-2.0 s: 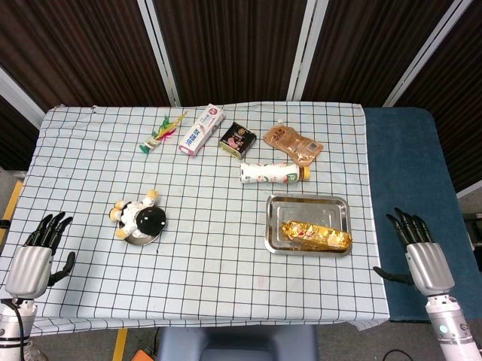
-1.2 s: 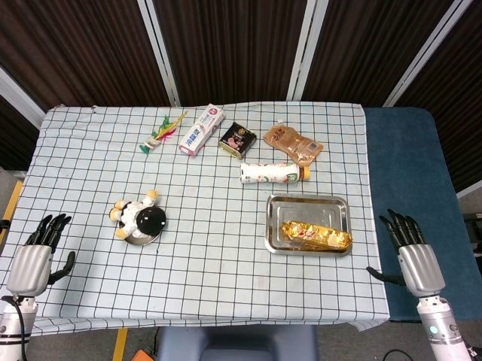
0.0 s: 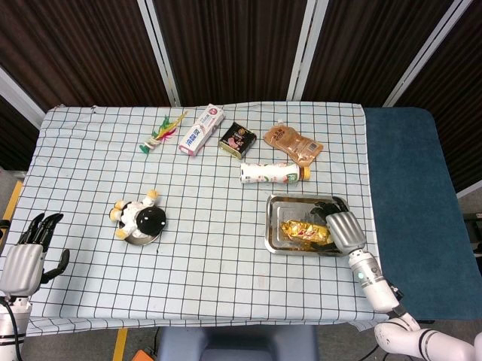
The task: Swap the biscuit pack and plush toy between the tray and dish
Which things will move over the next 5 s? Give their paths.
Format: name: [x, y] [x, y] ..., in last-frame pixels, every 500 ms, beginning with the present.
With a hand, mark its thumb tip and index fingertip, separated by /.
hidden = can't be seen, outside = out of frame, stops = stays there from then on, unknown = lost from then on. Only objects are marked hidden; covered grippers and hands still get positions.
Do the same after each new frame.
gold biscuit pack: [315, 234] [315, 232] [310, 225] [263, 209] [232, 200] [212, 202] [211, 193] stops
left robot hand: [66, 250]/[63, 214] [65, 250]/[61, 214] [63, 250]/[59, 214] [60, 250]/[56, 214] [59, 250]/[57, 215] [59, 250]/[58, 217] [63, 252]/[64, 218] [75, 253]/[77, 220] [113, 244]/[120, 209] [146, 240]/[162, 197] [148, 239]/[160, 202]
right robot hand: [313, 244]/[312, 211] [305, 244]/[310, 214] [302, 235]/[308, 210] [258, 219]/[261, 191] [229, 211]/[229, 183] [212, 213]/[206, 172] [231, 212]/[219, 167] [325, 236]/[327, 185] [369, 250]/[385, 200] [386, 258]/[408, 208] [382, 260]/[401, 209]

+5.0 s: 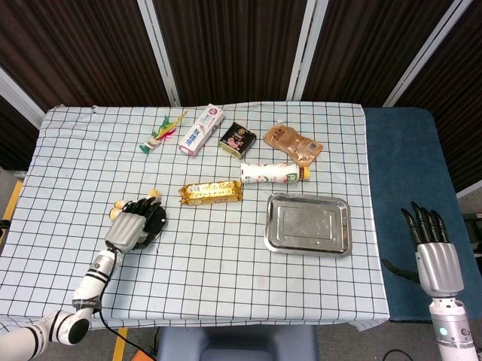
black and white plush toy: [139, 217] [141, 217] [146, 217] [185, 238] [209, 238] [212, 242] [213, 232] [213, 232] [225, 240] stops
left robot hand: [148, 239]/[160, 202] [152, 236]/[161, 205] [157, 234]/[167, 205] [196, 253]/[207, 224] [225, 250]/[234, 223] [231, 248]/[241, 212] [226, 242]/[236, 206] [214, 236]/[226, 202] [206, 224]/[217, 188] [220, 220]/[234, 186] [225, 214]/[239, 182]
right robot hand: [382, 260]/[401, 209] [380, 262]/[398, 210] [380, 262]/[398, 210] [383, 267]/[406, 214] [387, 268]/[413, 215] [387, 268]/[412, 215] [386, 268]/[410, 216] [385, 268]/[408, 215] [384, 268]/[407, 216] [381, 273]/[401, 219] [377, 276]/[393, 222]

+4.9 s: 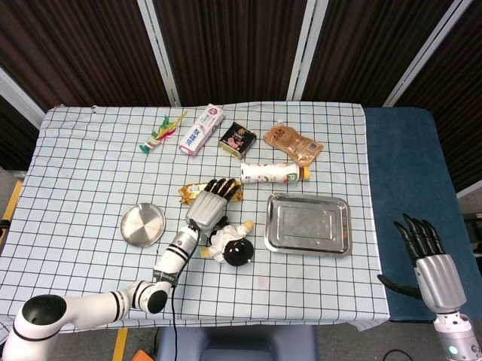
gold biscuit pack: [211, 193] [211, 193] [209, 196] [198, 199] [163, 208] [151, 214] [155, 220] stops
left robot hand: [226, 217]/[241, 184] [219, 205]/[229, 174] [218, 205]/[227, 182] [207, 205]/[213, 184] [169, 215]/[173, 192] [158, 222]/[160, 198] [161, 225]/[165, 195] [150, 227]/[155, 193] [114, 243]/[118, 208] [80, 258]/[82, 222] [70, 257]/[71, 223]
right robot hand: [378, 276]/[394, 222] [374, 277]/[389, 223] [373, 278]/[386, 223] [373, 277]/[385, 223] [372, 276]/[384, 223] [371, 275]/[384, 222] [371, 274]/[384, 221] [371, 274]/[383, 221] [354, 275]/[357, 222] [315, 274]/[301, 225] [267, 271]/[244, 227]

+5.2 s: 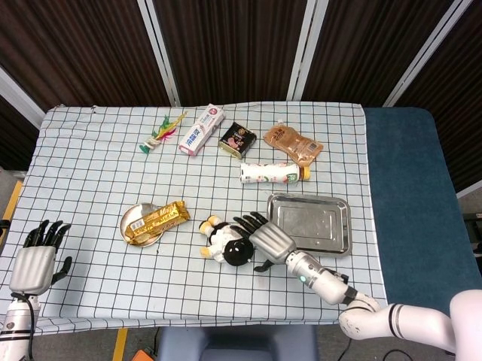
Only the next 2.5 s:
black and white plush toy: [227, 241] [222, 238] [227, 229] [281, 220] [319, 226] [320, 229]
left robot hand: [69, 257]/[71, 225] [70, 257]/[72, 225] [72, 259]/[72, 226] [76, 261]/[78, 229] [82, 263]/[85, 231] [82, 263]/[86, 232]
right robot hand: [255, 269]/[231, 226] [236, 262]/[213, 221] [238, 253]/[225, 216] [291, 247]/[281, 207] [330, 254]/[320, 209] [331, 258]/[321, 206]

